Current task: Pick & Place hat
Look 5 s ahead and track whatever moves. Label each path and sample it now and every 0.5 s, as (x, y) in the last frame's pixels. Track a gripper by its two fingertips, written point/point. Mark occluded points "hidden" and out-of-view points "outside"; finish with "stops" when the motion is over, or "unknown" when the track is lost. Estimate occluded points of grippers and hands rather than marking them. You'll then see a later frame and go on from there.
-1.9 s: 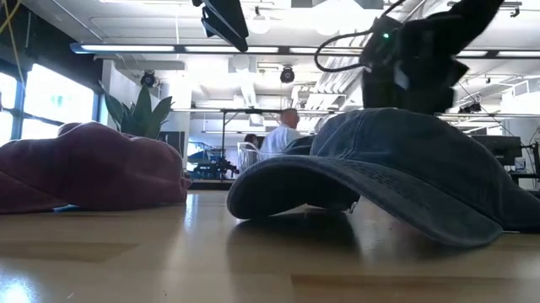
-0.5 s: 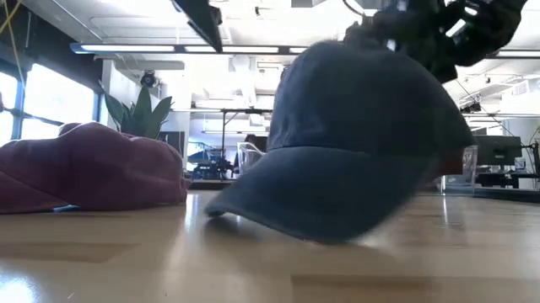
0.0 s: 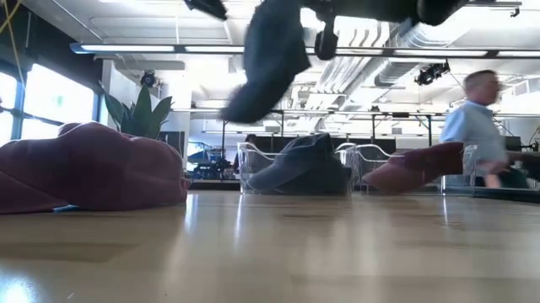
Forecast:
dark blue cap: (270, 61) (302, 77) (287, 122) (289, 145) (290, 146) (290, 146) (290, 149) (291, 151) (292, 151) (292, 151) (296, 151)
robot's left gripper: (227, 20)/(227, 14) (234, 25)/(235, 21) (242, 40)/(244, 37) (252, 52)/(254, 47) (253, 85)/(262, 79) (250, 111)/(259, 104) (252, 109)/(259, 103) (255, 107)/(261, 100) (257, 105)/(262, 97) (274, 129)/(275, 129) (308, 128)/(308, 128)
robot's right gripper: outside (294, 30)/(295, 31) (294, 74)/(294, 75) (313, 117)/(314, 118) (328, 98)/(332, 109) (322, 103)/(321, 106) (306, 123)/(306, 123) (314, 149)/(314, 149) (306, 88)/(306, 88) (308, 73)/(308, 73) (312, 88)/(313, 88)

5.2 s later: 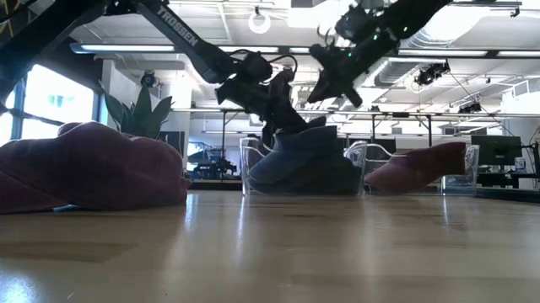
dark blue cap: (299, 151) (298, 151) (298, 151) (300, 150) (304, 147) (305, 146) (311, 141) (313, 141) (313, 141) (312, 142) (295, 154)
clear plastic bin: (303, 167) (303, 167) (303, 167) (304, 167) (309, 166) (311, 165) (317, 162) (319, 162) (318, 162) (317, 162) (296, 165)
dark blue cap: (307, 170) (307, 170) (307, 170) (309, 170) (315, 170) (317, 170) (325, 170) (327, 170) (325, 170) (325, 170) (303, 173)
robot's left gripper: (308, 125)/(308, 125) (266, 123)/(266, 123) (272, 125)/(272, 125) (301, 136)/(301, 136) (313, 129)/(313, 129) (281, 114)/(281, 114) (269, 131)/(269, 131) (269, 135)/(269, 135) (264, 110)/(264, 110) (258, 111)/(258, 111) (217, 118)/(217, 118)
robot's right gripper: (309, 102)/(309, 102) (299, 136)/(299, 136) (306, 121)/(306, 121) (309, 88)/(309, 88) (309, 103)/(309, 103) (306, 126)/(306, 126) (319, 143)/(319, 143) (329, 156)/(329, 156) (335, 105)/(335, 105) (325, 112)/(325, 112) (304, 160)/(304, 160)

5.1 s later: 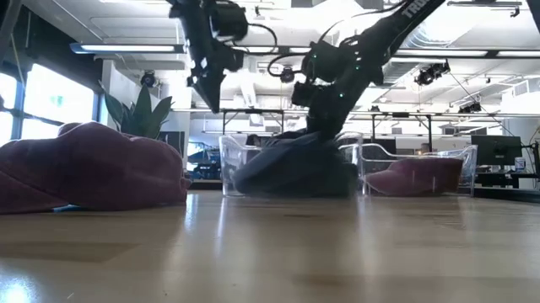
dark blue cap: (291, 157) (283, 154) (283, 154) (255, 154) (251, 154) stops
clear plastic bin: (291, 166) (286, 168) (286, 168) (255, 167) (248, 167) stops
dark blue cap: (298, 173) (287, 173) (287, 173) (258, 173) (252, 173) stops
robot's left gripper: (217, 112)/(217, 112) (222, 89)/(222, 89) (226, 127)/(226, 127) (223, 151)/(223, 151) (229, 121)/(229, 121) (293, 135)/(293, 135) (303, 136)/(303, 136) (305, 138)/(305, 138) (306, 147)/(306, 147) (305, 108)/(305, 108) (178, 102)/(178, 101)
robot's right gripper: (301, 159)/(301, 159) (293, 130)/(293, 130) (352, 133)/(352, 133) (320, 149)/(320, 149) (325, 117)/(325, 117) (346, 75)/(346, 75) (387, 22)/(387, 22) (395, 27)/(395, 27) (396, 12)/(396, 12) (397, 10)/(397, 10) (400, 22)/(400, 22)

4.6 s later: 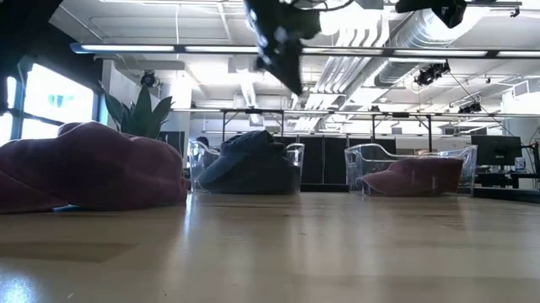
maroon cap: (83, 170) (83, 170) (86, 173) (91, 177) (91, 177) (91, 177) (105, 178) (132, 179) (163, 179) (193, 179) (247, 157)
robot's left gripper: (298, 95)/(298, 95) (154, 104)/(153, 102) (47, 117)/(56, 117) (283, 56)/(292, 31) (52, 52)/(66, 30) outside outside (58, 153)/(87, 131) (66, 146)/(85, 133) (103, 181)/(132, 147) (179, 101)/(181, 95)
robot's right gripper: (396, 12)/(396, 12) (401, 24)/(401, 24) (401, 29)/(401, 29) (399, 24)/(399, 24) (395, 33)/(395, 33) (391, 36)/(391, 36) (384, 26)/(384, 26) (373, 19)/(373, 19) (369, 23)/(369, 23) stops

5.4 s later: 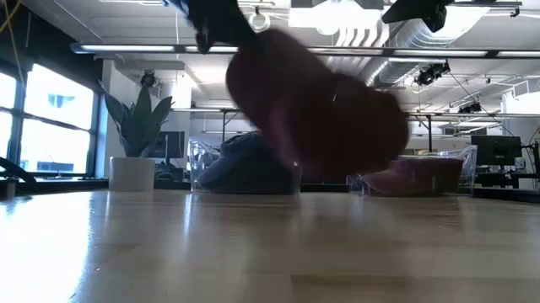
maroon cap: (316, 109) (324, 126) (258, 172) (242, 180) (276, 180) (296, 179) (300, 176) (298, 171) (269, 167) (255, 176) (258, 177)
robot's left gripper: (262, 43)/(263, 42) (304, 60)/(303, 60) (220, 44)/(201, 7) (172, 48)/(171, 22) (116, 125)/(123, 110) (235, 82)/(240, 67) (262, 31)/(263, 19) (238, 49)/(239, 39) (218, 56)/(219, 46) (200, 62)/(199, 53) (168, 79)/(161, 66)
robot's right gripper: (383, 23)/(383, 23) (390, 28)/(390, 28) (385, 37)/(385, 37) (327, 81)/(331, 103) (319, 149)/(319, 150) (325, 116)/(326, 117) (312, 69)/(312, 69) (302, 113)/(306, 122) (309, 18)/(314, 62) (327, 118)/(332, 123) (371, 108)/(390, 123)

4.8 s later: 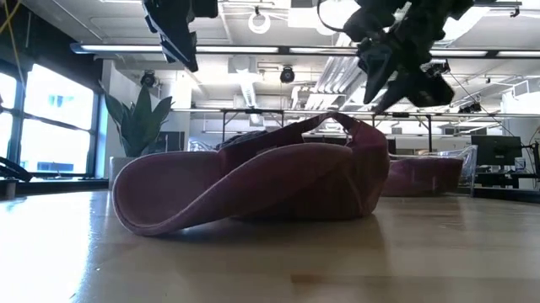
maroon cap: (258, 177) (258, 177) (264, 178) (270, 180) (346, 143) (333, 164) (333, 164) (333, 164) (305, 155) (311, 152) (348, 156)
robot's left gripper: (196, 70)/(194, 61) (98, 119)/(92, 101) (141, 173)/(155, 141) (205, 181)/(211, 165) (300, 84)/(297, 80) (261, 86)/(255, 65) (157, 95)/(150, 72) (130, 95)/(123, 71) (165, 93)/(165, 72) (173, 100)/(168, 82) (166, 97)/(160, 76)
robot's right gripper: (366, 107)/(374, 115) (358, 113)/(375, 128) (393, 83)/(400, 100) (444, 45)/(447, 62) (464, 19)/(470, 41) (361, 35)/(373, 55) (290, 102)/(300, 112) (291, 165)/(302, 176) (310, 165)/(313, 166) (376, 157)/(397, 163) outside/(353, 8)

